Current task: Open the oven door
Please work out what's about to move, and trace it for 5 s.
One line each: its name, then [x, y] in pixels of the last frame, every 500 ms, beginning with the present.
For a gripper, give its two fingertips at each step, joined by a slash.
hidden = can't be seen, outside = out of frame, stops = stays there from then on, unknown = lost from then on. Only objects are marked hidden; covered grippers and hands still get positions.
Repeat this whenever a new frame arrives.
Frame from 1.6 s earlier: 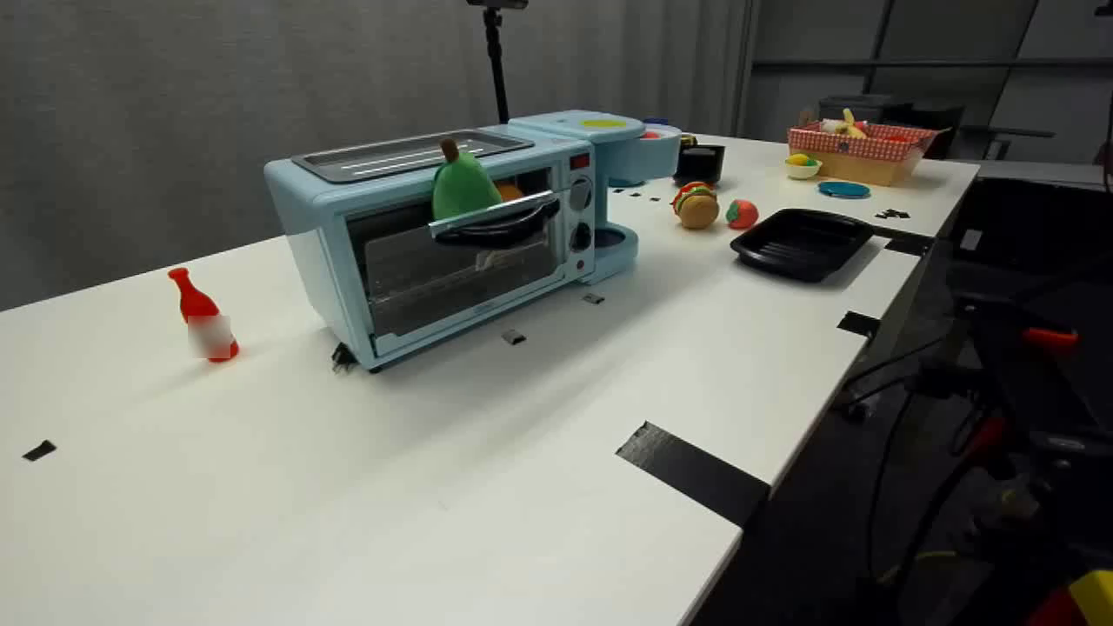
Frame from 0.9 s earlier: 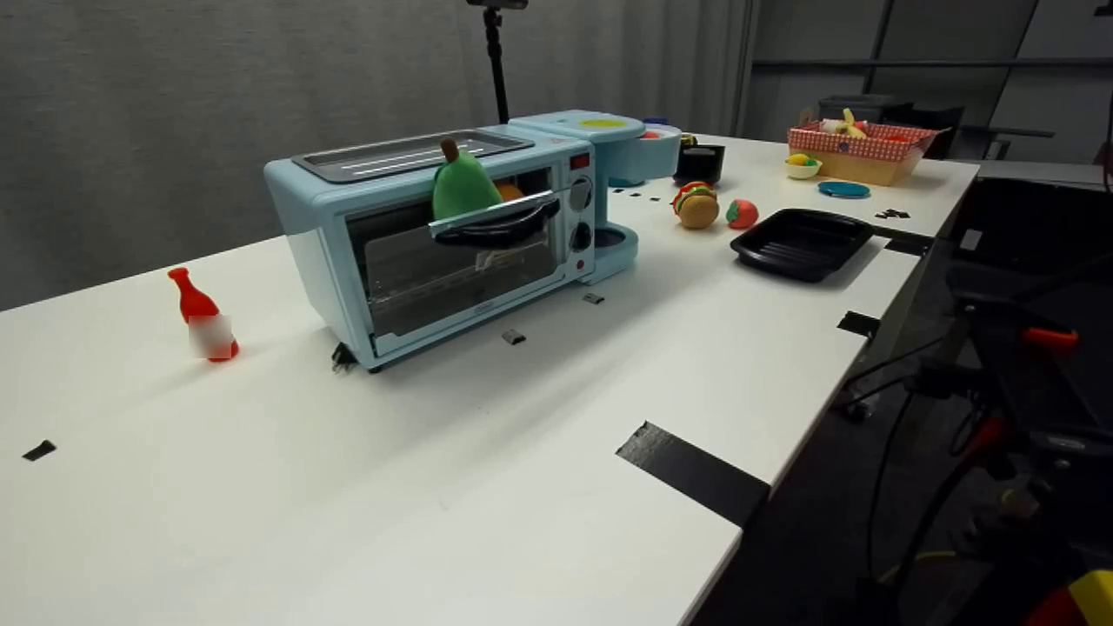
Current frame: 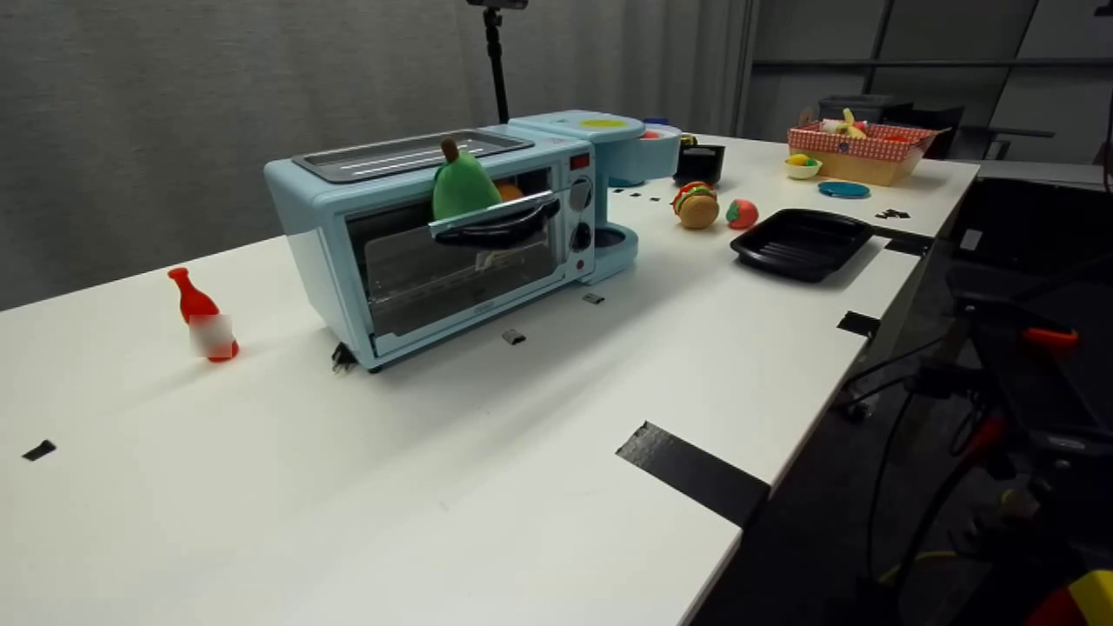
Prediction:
gripper: outside outside outside outside outside [748, 19]/[744, 11] [684, 64]/[662, 56] [609, 93]/[569, 89] [577, 118]/[525, 115] [577, 129]/[519, 129] [571, 145]/[511, 152]

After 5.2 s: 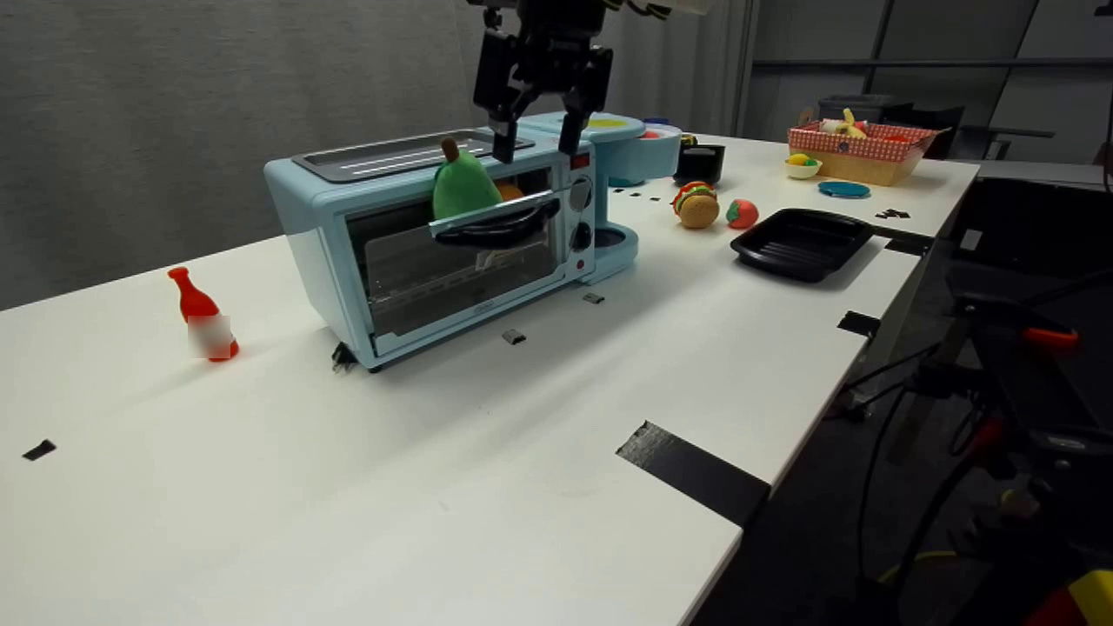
glass oven door: [466, 264] [466, 264] [466, 264] [466, 264] [469, 269] [486, 294] [503, 313] [516, 336] [518, 347] stops
green plush pear: [464, 191] [464, 191] [460, 200] [453, 213] [437, 256] [432, 292] [429, 304] [427, 313] stops
gripper: [565, 153]/[506, 160] [559, 160]/[500, 169] [564, 186]/[507, 199] [555, 203]/[497, 219] [545, 222]/[487, 241] [552, 260]/[496, 285] [562, 276]/[506, 302] [578, 293]/[524, 322] [590, 306]/[537, 337] stops

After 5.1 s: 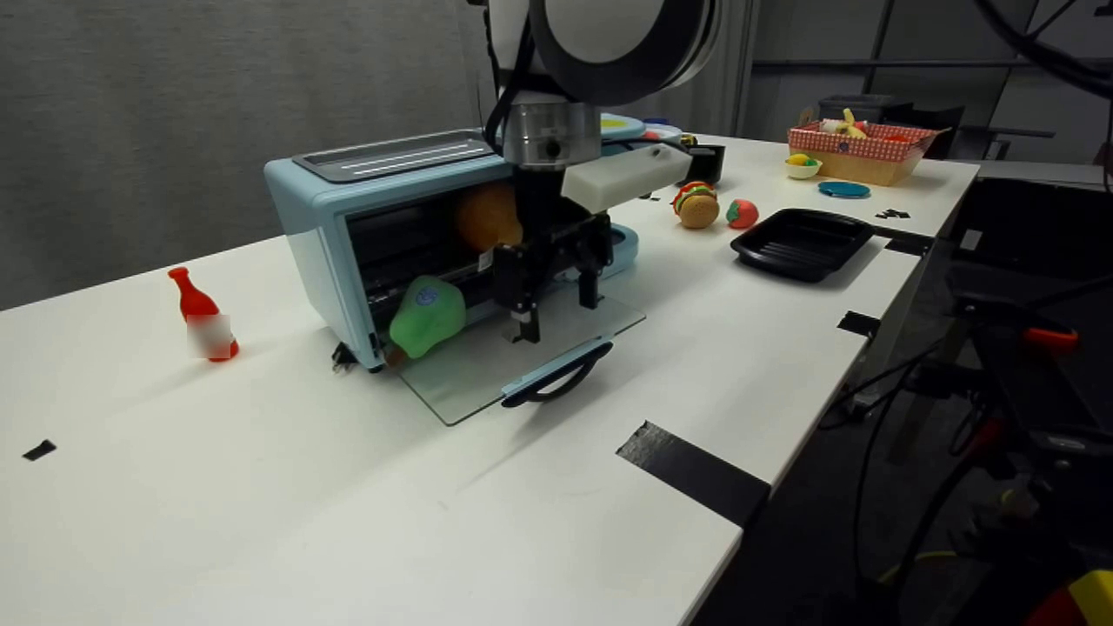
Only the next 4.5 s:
gripper: [587, 308]/[534, 339] [584, 312]/[531, 345] [574, 310]/[519, 345] [575, 290]/[518, 322] [589, 272]/[534, 306] [601, 249]/[550, 283] [605, 213]/[560, 246] stops

